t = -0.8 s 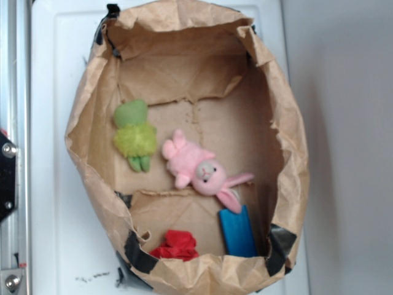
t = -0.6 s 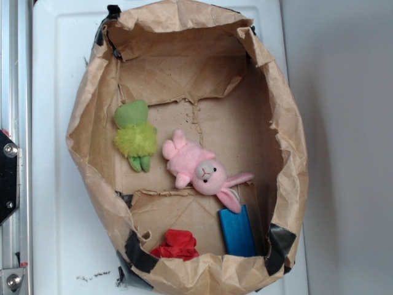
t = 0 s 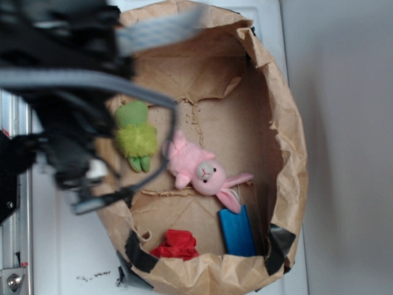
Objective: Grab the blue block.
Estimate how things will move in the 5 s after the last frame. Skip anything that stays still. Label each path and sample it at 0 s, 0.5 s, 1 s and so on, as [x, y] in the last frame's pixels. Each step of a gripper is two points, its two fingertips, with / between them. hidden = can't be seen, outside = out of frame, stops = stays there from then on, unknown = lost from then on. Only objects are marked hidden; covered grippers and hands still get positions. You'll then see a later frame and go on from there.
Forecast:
red crumpled paper: [176, 247] [176, 247] [176, 247] [176, 247] hidden hidden hidden [172, 246] [173, 247] [169, 245] [166, 242]
black robot gripper: [97, 169]/[101, 114] [155, 187]/[164, 127] [144, 184]/[172, 129] [134, 182]/[180, 132] [151, 192]/[200, 150] [175, 205]/[225, 172] [200, 218]/[249, 194] [207, 228]/[254, 199] [199, 226]/[247, 196] [204, 230]/[253, 201] [216, 238]/[264, 215]

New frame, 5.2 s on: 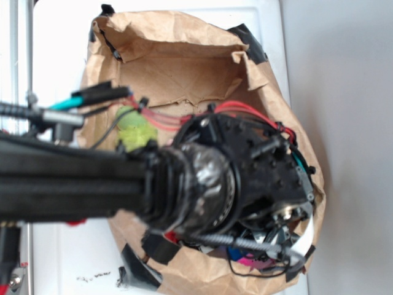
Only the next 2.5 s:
blue block: [242, 239] hidden [223, 249] [211, 181] [190, 112] [173, 66]
black robot gripper: [218, 241]/[264, 221] [222, 242]/[260, 226] [209, 248]/[249, 234] [190, 189]/[231, 166] [185, 131]/[205, 94] [185, 92]/[183, 46]

